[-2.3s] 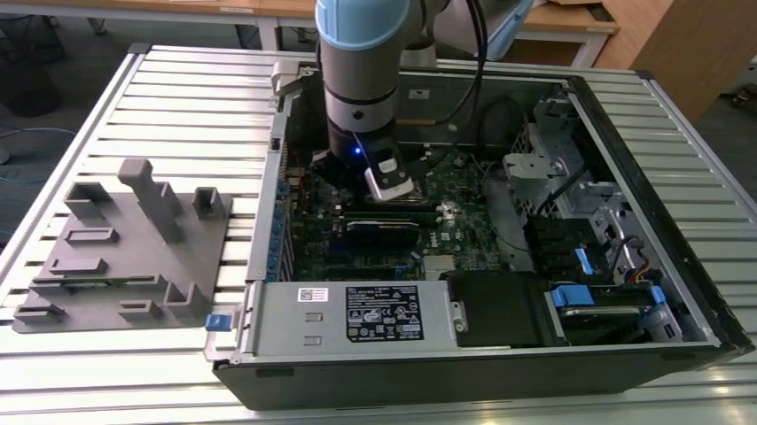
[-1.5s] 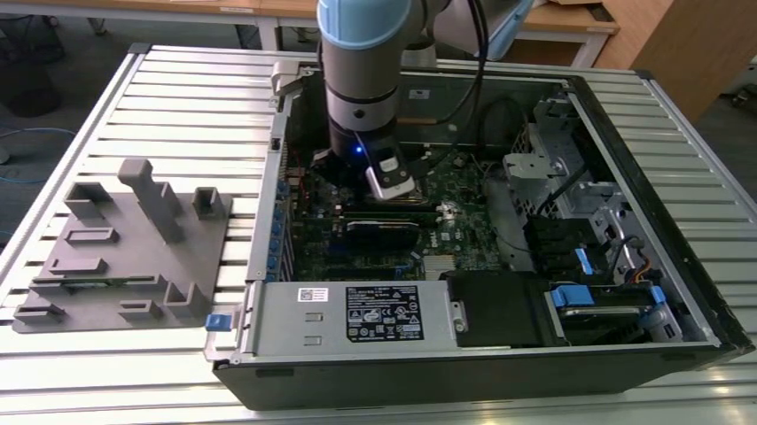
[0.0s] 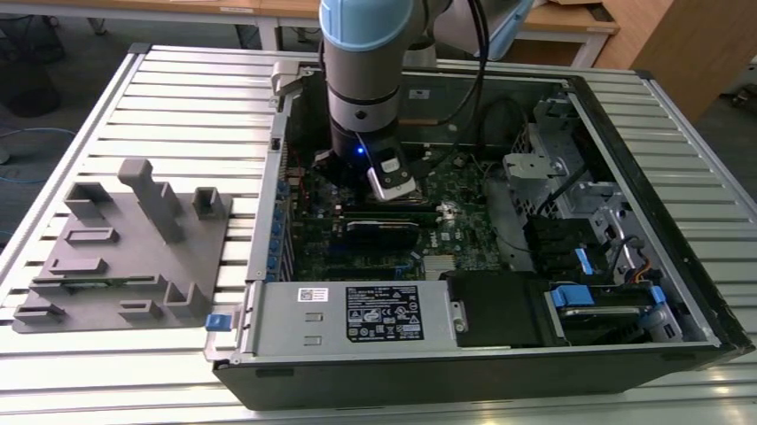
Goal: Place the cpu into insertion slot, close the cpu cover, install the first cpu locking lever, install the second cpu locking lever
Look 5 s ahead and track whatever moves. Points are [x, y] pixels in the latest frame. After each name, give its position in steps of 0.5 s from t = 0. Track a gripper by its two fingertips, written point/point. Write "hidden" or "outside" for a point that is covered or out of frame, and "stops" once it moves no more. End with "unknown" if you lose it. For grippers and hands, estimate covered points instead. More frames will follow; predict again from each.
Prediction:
gripper: [364, 208]/[363, 208] [364, 207]/[364, 207] [364, 203]/[364, 203] [364, 200]/[364, 200] [364, 198]/[364, 198] [366, 198]/[366, 198] [375, 198]/[374, 198] [386, 198]/[385, 198] [395, 198]/[395, 198] [396, 196]/[396, 196] [395, 190]/[395, 190]

